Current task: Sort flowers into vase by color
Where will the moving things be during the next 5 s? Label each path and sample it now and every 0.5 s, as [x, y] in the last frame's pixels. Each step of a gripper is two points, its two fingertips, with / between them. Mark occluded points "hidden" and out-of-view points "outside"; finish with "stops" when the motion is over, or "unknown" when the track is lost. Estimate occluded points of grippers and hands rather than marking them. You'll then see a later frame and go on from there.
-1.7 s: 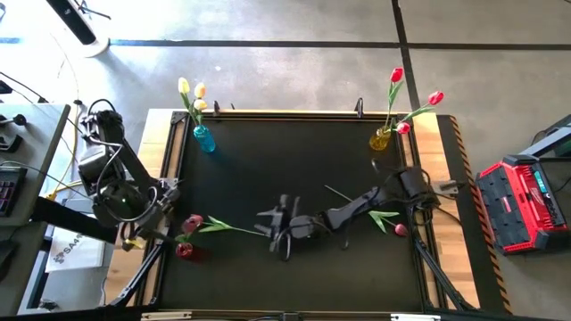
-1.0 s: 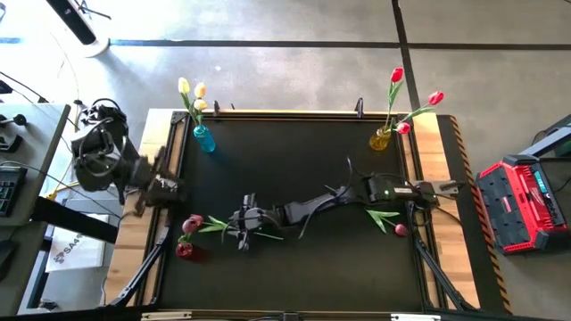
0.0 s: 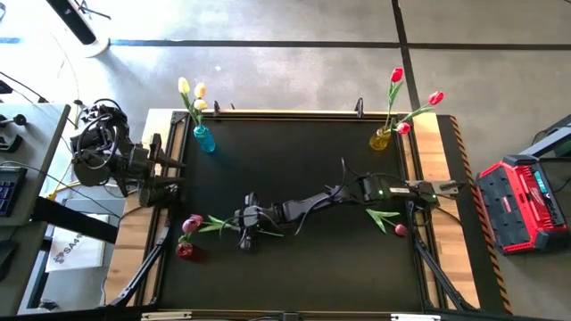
dark pink tulip: [228, 226] [233, 211] [237, 196] [249, 187] [284, 185] [294, 180] [283, 181] [266, 190] [262, 203] [273, 201] [283, 198]
left gripper: [183, 180]/[186, 166] [187, 182]/[189, 169] [191, 184]/[192, 172] [194, 186]/[195, 175] [194, 183]/[195, 172] [194, 181]/[194, 169] [194, 181]/[194, 168] [194, 180]/[195, 168] [195, 184]/[196, 172] [196, 191]/[197, 179] [196, 193]/[198, 181]
right gripper: [237, 230]/[237, 227] [242, 217]/[242, 215] [246, 204]/[248, 202] [257, 197]/[260, 196] [291, 197]/[294, 196] [299, 193]/[302, 191] [289, 193]/[292, 191] [275, 197]/[277, 195] [270, 205]/[270, 202] [279, 201]/[279, 198] [290, 199]/[290, 196]

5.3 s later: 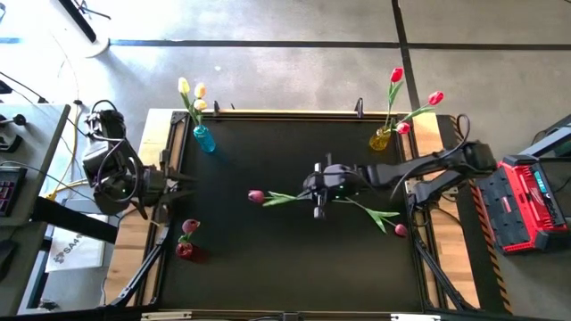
dark pink tulip: [287, 198] [278, 189] [260, 188] [243, 189] [234, 190] [223, 184] [197, 180] [177, 194] [174, 204] [175, 209] [177, 224]
left gripper: [196, 192]/[198, 179] [203, 186]/[203, 173] [218, 195]/[217, 179] [230, 199]/[228, 182] [236, 195]/[235, 185] [225, 184]/[225, 182] [197, 183]/[197, 180] [178, 199]/[179, 196] [174, 207]/[176, 205] [175, 212]/[177, 208] [175, 223]/[179, 216]
right gripper: [297, 199]/[297, 196] [285, 191]/[285, 188] [269, 190]/[269, 188] [253, 189]/[253, 186] [245, 188]/[245, 184] [245, 187]/[246, 180] [249, 187]/[253, 176] [255, 189]/[259, 179] stops

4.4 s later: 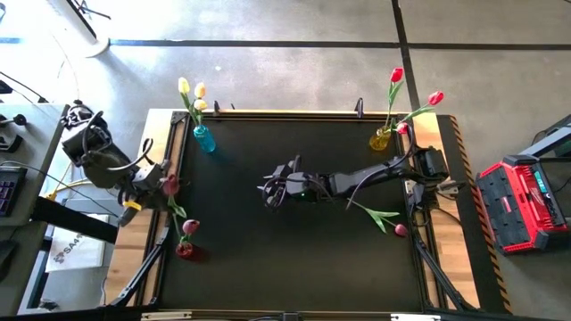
dark pink tulip: [175, 206] [177, 221] [178, 236] [180, 251] stops
left gripper: [175, 210]/[177, 207] [175, 221]/[179, 214] [175, 233]/[181, 222] [175, 244]/[183, 229] [172, 209]/[181, 193] [182, 192]/[186, 176] [186, 193]/[190, 177] [189, 194]/[192, 180] [190, 191]/[192, 177] stops
right gripper: [257, 187]/[262, 177] [258, 189]/[263, 180] [258, 191]/[263, 182] [259, 193]/[264, 184] [285, 200]/[291, 188] [311, 201]/[318, 189] [327, 203]/[335, 191] [341, 208]/[348, 196] [345, 208]/[353, 197] [349, 208]/[356, 198] [353, 206]/[357, 201]

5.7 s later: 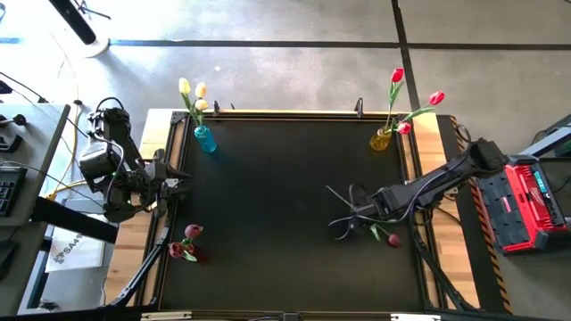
dark pink tulip: [368, 219] [320, 205] [283, 193] [246, 196] [241, 192] [236, 187] [235, 190] [235, 189] [226, 182] [201, 162] [186, 151]
dark pink tulip: [191, 235] [191, 235] [191, 235] [191, 235] [195, 235] [200, 235] [206, 236] [207, 235] [198, 230] [189, 230] [189, 230]
left gripper: [191, 189]/[193, 176] [194, 197]/[194, 181] [204, 187]/[202, 174] [214, 185]/[213, 177] [220, 186]/[218, 177] [227, 187]/[222, 177] [232, 187]/[228, 179] [233, 185]/[230, 180] [222, 170]/[220, 167] [203, 152]/[203, 150] [190, 160]/[190, 158]
right gripper: [352, 209]/[354, 206] [319, 205]/[320, 202] [279, 191]/[279, 188] [242, 195]/[242, 193] [236, 190]/[236, 187] [231, 185]/[231, 182] [231, 187]/[231, 184] [232, 190]/[232, 184] [239, 199]/[241, 188] [250, 206]/[254, 193] [253, 204]/[258, 193]

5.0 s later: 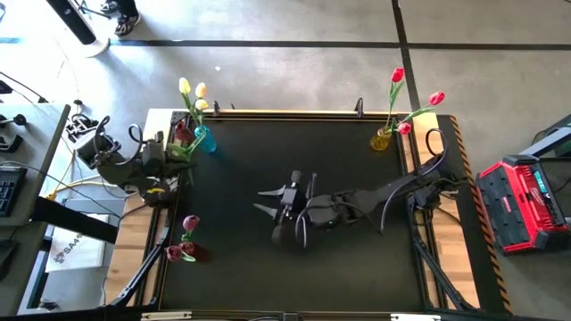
dark pink tulip: [180, 254] [180, 254] [175, 258] [171, 262] [167, 261] stops
dark pink tulip: [186, 151] [187, 188] [179, 203] [171, 218] [166, 228] [168, 231] [174, 234] [173, 234] [177, 231] stops
dark pink tulip: [189, 230] [189, 230] [188, 239] [187, 249] [184, 253] [180, 250] [188, 244] [190, 248] [190, 244] stops
left gripper: [190, 160]/[190, 158] [186, 204]/[187, 202] [181, 217]/[183, 215] [176, 230]/[178, 228] [173, 238]/[175, 236] [173, 240]/[176, 235] [170, 246]/[179, 231] [165, 244]/[176, 224] [167, 238]/[179, 219] [168, 226]/[179, 208] [170, 196]/[178, 180]
right gripper: [253, 204]/[258, 193] [258, 203]/[263, 193] [262, 201]/[268, 191] [266, 199]/[272, 189] [269, 198]/[275, 188] [269, 197]/[275, 188] [268, 197]/[274, 188] [267, 198]/[273, 189] [266, 199]/[272, 190] [267, 198]/[272, 188] [272, 193]/[278, 183]

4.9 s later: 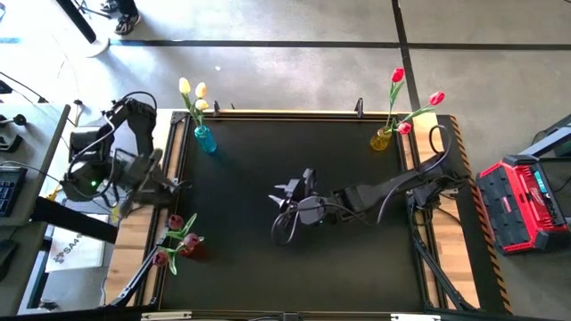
left gripper: [168, 205]/[178, 187] [176, 169]/[178, 157] [176, 175]/[178, 162] [182, 206]/[185, 190] [200, 192]/[201, 177] [210, 180]/[211, 166] [218, 172]/[219, 159] [219, 170]/[218, 159] [214, 166]/[213, 155] [214, 167]/[214, 158] [219, 169]/[219, 167]
right gripper: [269, 195]/[275, 185] [282, 185]/[288, 177] [279, 189]/[284, 180] [275, 189]/[280, 180] [288, 183]/[294, 174] [306, 190]/[311, 181] [321, 195]/[325, 186] [328, 182]/[333, 173] [338, 175]/[341, 167] [344, 170]/[346, 165] [344, 175]/[344, 172]

